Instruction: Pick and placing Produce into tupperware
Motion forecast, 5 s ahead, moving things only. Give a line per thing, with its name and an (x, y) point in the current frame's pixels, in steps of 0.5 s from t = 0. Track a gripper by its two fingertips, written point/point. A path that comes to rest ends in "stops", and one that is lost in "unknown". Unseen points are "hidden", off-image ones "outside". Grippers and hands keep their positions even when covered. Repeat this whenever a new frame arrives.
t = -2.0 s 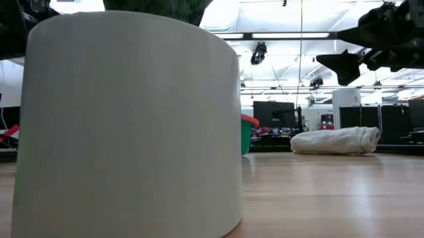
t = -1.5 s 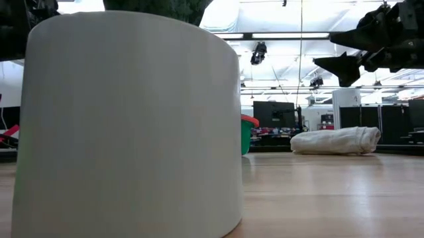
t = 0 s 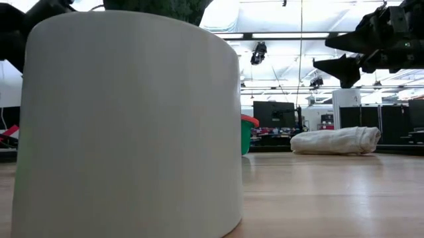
robot's left gripper: (109, 121)/(105, 122) (109, 138)/(104, 143) (112, 149)/(107, 155) (115, 153)/(109, 160) (114, 153)/(108, 160) (112, 156)/(108, 160) (113, 153)/(110, 156) (127, 136)/(124, 138) (139, 106)/(136, 108) (155, 47)/(153, 48) outside

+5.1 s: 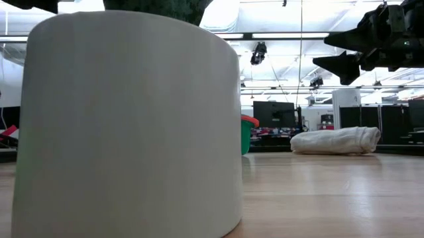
robot's left gripper: outside outside outside outside (165, 22)/(163, 21) (182, 54)/(181, 53) (193, 65)/(192, 63) (189, 94)/(188, 93) (180, 100)/(179, 99) (179, 110)/(178, 109) (179, 111)/(178, 110)
robot's right gripper: (322, 44)/(312, 61) (322, 44)/(312, 61) (322, 44)/(312, 62) (322, 45)/(312, 62) (322, 45)/(312, 62) (322, 45)/(312, 63) (322, 45)/(312, 63) (322, 46)/(312, 63) (321, 49)/(311, 66) (321, 51)/(311, 68) (320, 54)/(311, 70)

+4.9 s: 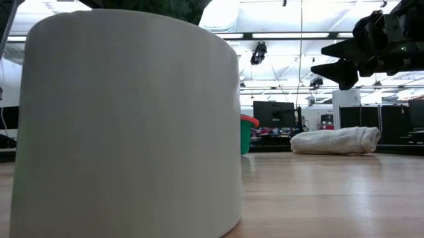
robot's left gripper: (179, 110)/(177, 110) (176, 122)/(175, 123) (177, 127)/(175, 128) (177, 127)/(175, 128) (180, 126)/(177, 127) (182, 111)/(179, 112) (184, 67)/(181, 66) (179, 28)/(174, 24) (167, 7)/outside (166, 40)/(160, 32) (165, 71)/(156, 62)

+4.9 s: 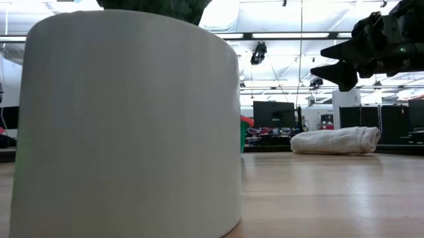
robot's left gripper: (173, 64)/(166, 56) (148, 76)/(139, 71) (129, 100)/(120, 98) (119, 128)/(112, 130) (124, 129)/(115, 130) (121, 149)/(109, 157) (120, 153)/(107, 162) (118, 156)/(109, 161) (117, 156)/(111, 160) (115, 157)/(112, 159) (119, 143)/(116, 145)
robot's right gripper: (319, 56)/(310, 72) (319, 56)/(310, 72) (320, 61)/(311, 76) (320, 60)/(311, 76) (319, 62)/(311, 77) (319, 65)/(311, 79) stops

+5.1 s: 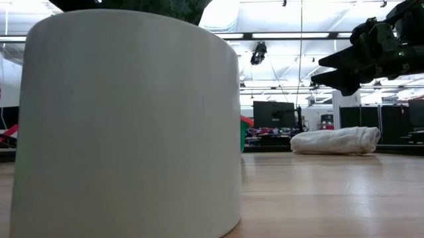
robot's left gripper: (122, 135)/(119, 136) (141, 69)/(139, 67) (153, 20)/(150, 19) (157, 30)/(155, 29) outside outside outside (125, 15)/(125, 13) (133, 44)/(136, 44) (163, 64)/(165, 65) (174, 92)/(175, 93)

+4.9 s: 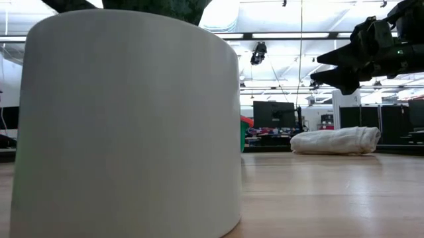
robot's left gripper: (174, 85)/(175, 86) (177, 110)/(177, 111) (176, 113)/(177, 114) (176, 113)/(177, 114) (175, 115)/(175, 117) (175, 118)/(174, 119) (175, 118)/(174, 119) (175, 117)/(174, 120) (173, 78)/(173, 79) (150, 14)/(148, 12) (130, 18)/(124, 12)

